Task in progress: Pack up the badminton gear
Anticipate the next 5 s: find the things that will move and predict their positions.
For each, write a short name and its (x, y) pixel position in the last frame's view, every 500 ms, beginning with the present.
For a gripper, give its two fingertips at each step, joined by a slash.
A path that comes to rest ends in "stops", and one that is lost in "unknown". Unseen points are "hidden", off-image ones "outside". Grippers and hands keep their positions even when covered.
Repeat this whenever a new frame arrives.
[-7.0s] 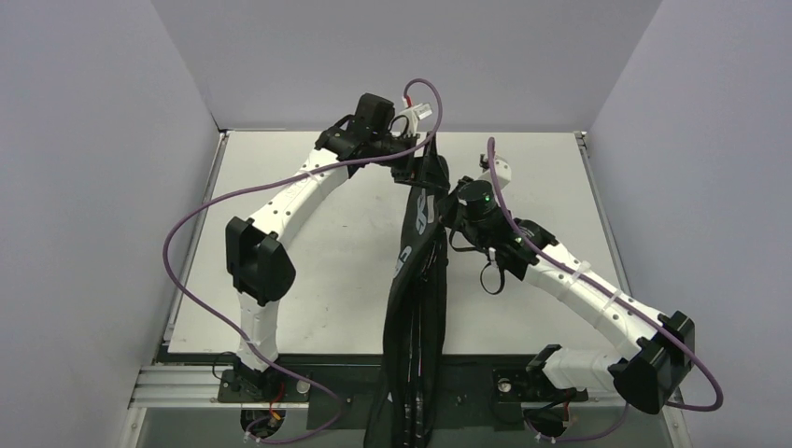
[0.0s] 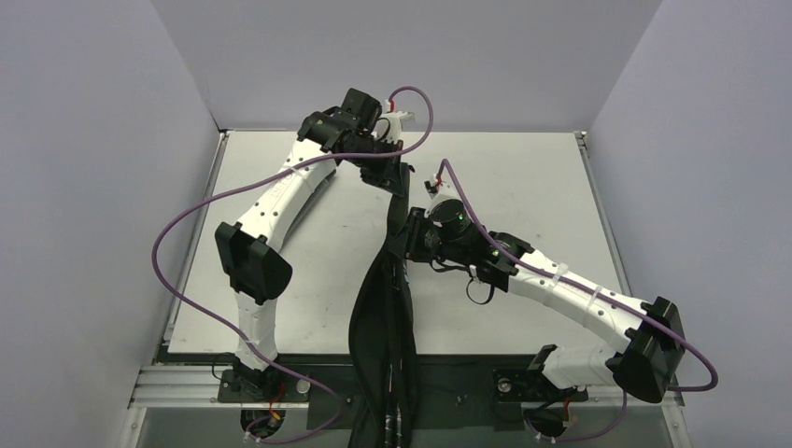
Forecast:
black racket bag: (385, 322) (385, 319) (386, 317) (386, 315) (387, 313) (387, 310) (388, 308) (388, 306) (389, 303) stops
left gripper: (396, 193)/(403, 189) (396, 191)/(404, 187) (397, 189)/(404, 185) (397, 186)/(405, 183) (398, 184)/(405, 181) (398, 182)/(406, 179) (399, 180)/(406, 177) (399, 178)/(407, 175) (400, 176)/(407, 173) stops

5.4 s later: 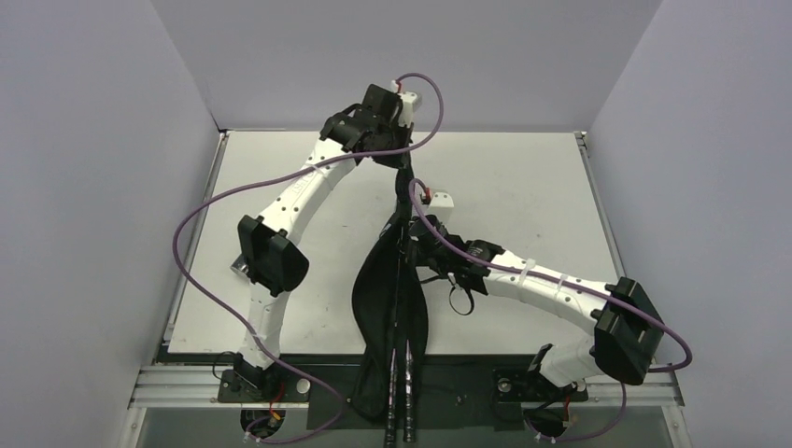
black racket bag: (390, 297) (388, 298) (385, 298) (383, 299) (381, 300) (379, 300) (376, 301) (374, 302) stops
badminton racket: (396, 309) (393, 310) (390, 310) (388, 310) (385, 310) (382, 311) (379, 311) (377, 311) (374, 312) stops
badminton racket: (406, 309) (403, 310) (400, 310) (397, 310) (394, 310) (391, 311) (388, 311) (385, 311) (383, 312) stops
right gripper: (403, 252)/(405, 245) (403, 250)/(405, 242) (403, 247)/(404, 240) (403, 244)/(404, 237) (403, 241)/(404, 234) (403, 238)/(404, 232) (403, 235)/(404, 229) (402, 232)/(404, 226) stops

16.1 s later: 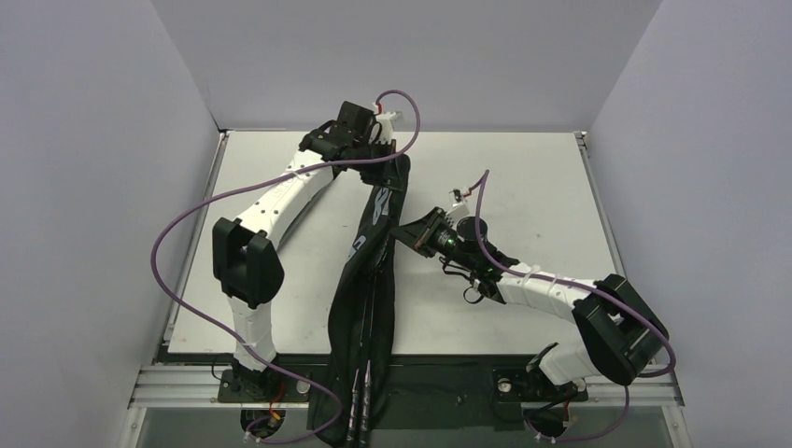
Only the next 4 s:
right gripper: (391, 233)/(392, 228) (389, 236)/(390, 231) (387, 239)/(388, 234) (385, 242)/(387, 237) (383, 246)/(385, 240) (381, 249)/(383, 243) (378, 252)/(381, 246) (380, 257)/(382, 250) (384, 261)/(386, 254)

